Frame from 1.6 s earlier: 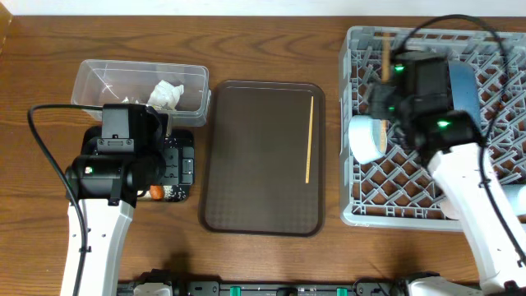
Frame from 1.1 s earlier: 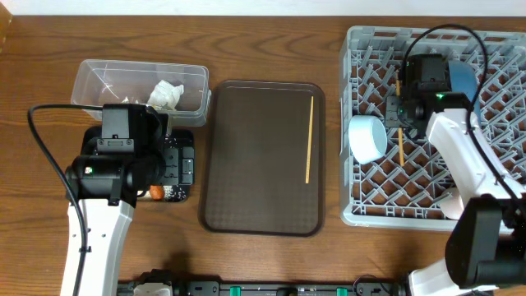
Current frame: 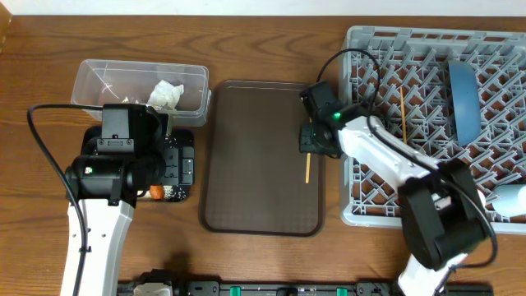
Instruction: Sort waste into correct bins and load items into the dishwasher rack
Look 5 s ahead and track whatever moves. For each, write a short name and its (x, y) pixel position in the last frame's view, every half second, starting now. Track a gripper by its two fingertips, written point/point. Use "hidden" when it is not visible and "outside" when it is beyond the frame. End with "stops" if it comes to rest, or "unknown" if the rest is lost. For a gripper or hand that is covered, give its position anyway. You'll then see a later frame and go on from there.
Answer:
wooden chopstick: (309, 140) (346, 122) (382, 105) (409, 95) (398, 112) (391, 123) stops
robot's right gripper: (304, 143)/(320, 145) (311, 148)/(311, 148) (331, 104)/(331, 104) (411, 109)/(411, 109) (385, 118)/(413, 119) (354, 140)/(394, 128) (365, 179)/(408, 161) (374, 191)/(423, 156) (363, 205)/(408, 176) (343, 199)/(380, 169) (338, 201)/(372, 170)

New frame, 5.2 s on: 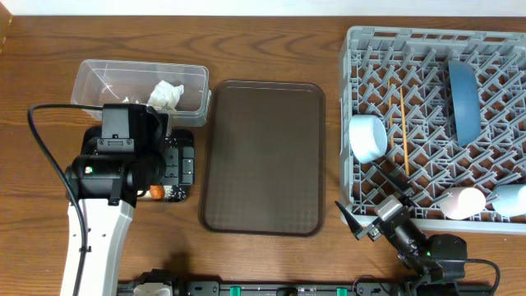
robot's left gripper: (148, 160)/(191, 162) (148, 160)/(191, 162) (140, 161)/(187, 163) (128, 165)/(179, 169) (146, 139)/(196, 154) (159, 160)/(206, 176) (165, 157)/(209, 171) stops

